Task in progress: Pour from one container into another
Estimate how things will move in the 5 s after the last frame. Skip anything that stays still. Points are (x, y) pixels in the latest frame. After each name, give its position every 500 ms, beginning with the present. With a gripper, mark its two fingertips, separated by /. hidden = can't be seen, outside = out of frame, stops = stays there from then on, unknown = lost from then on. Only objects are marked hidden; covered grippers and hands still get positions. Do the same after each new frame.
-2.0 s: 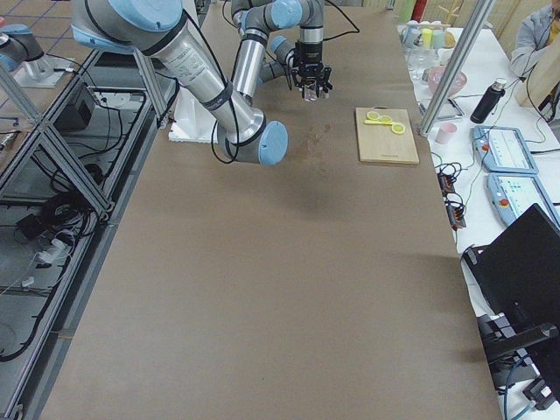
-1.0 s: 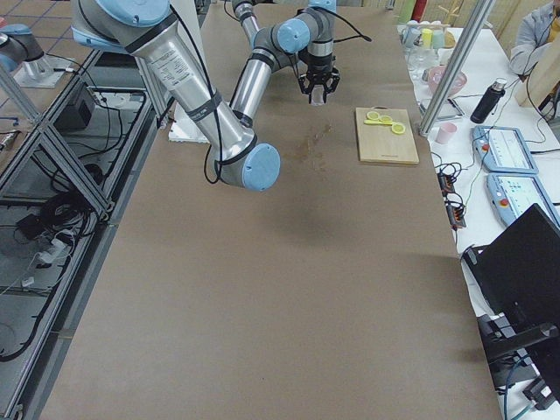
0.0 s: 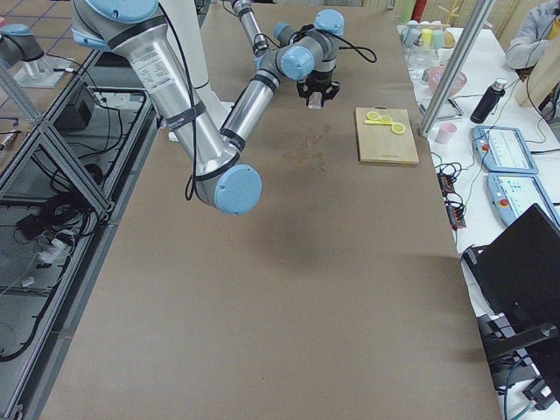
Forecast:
robot's right gripper: (308, 105)/(321, 106) (307, 103)/(320, 106) (308, 106)/(321, 109) (312, 108)/(324, 111) (315, 119)/(328, 122) (321, 146)/(333, 149) (321, 174)/(334, 176) (320, 186)/(333, 188) stops

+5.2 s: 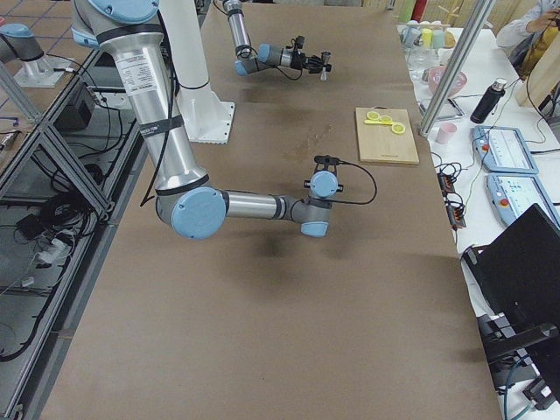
metal jigger: (325, 66) (324, 67) (323, 69) (323, 71) (322, 72) (321, 73) (319, 75) (318, 77) stops
robot's left gripper: (332, 68)/(332, 70) (331, 69)/(331, 71) (331, 70)/(331, 72) (329, 72)/(330, 74) (328, 73)/(329, 75) (328, 73)/(328, 75) (326, 75)/(327, 77) (325, 77)/(325, 79) stops
robot's right gripper: (318, 186)/(330, 188) (312, 186)/(334, 189) (312, 185)/(335, 187) (316, 181)/(338, 183) (322, 166)/(346, 170) (334, 156)/(357, 165) (348, 169)/(368, 185) (357, 198)/(373, 219) (347, 234)/(357, 259) (320, 276)/(322, 306) (304, 283)/(301, 315)

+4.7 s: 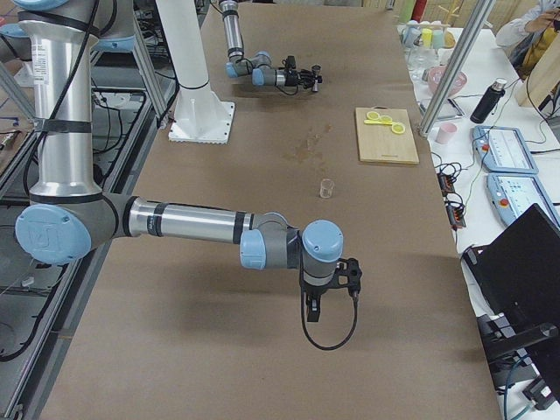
robot's left gripper: (322, 78)/(323, 81) (322, 78)/(323, 81) (322, 78)/(323, 81) (322, 77)/(323, 81) (321, 76)/(323, 81) (318, 72)/(321, 83) (316, 71)/(319, 81) (313, 70)/(315, 80) (310, 65)/(312, 74) (309, 51)/(310, 61) (309, 34)/(310, 45)
robot's right gripper: (311, 284)/(311, 315) (303, 282)/(300, 313) stops

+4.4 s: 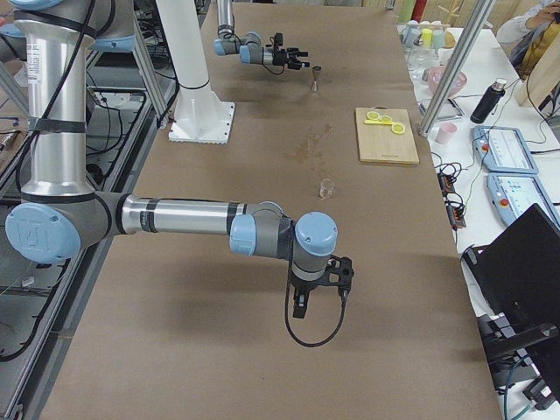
robot's left gripper: (309, 55)/(310, 65) (309, 37)/(310, 48) (315, 28)/(315, 41) (338, 22)/(334, 37) (359, 26)/(355, 39) (357, 28)/(356, 39) (349, 16)/(351, 24) (335, 5)/(336, 13) outside/(325, 0) outside outside

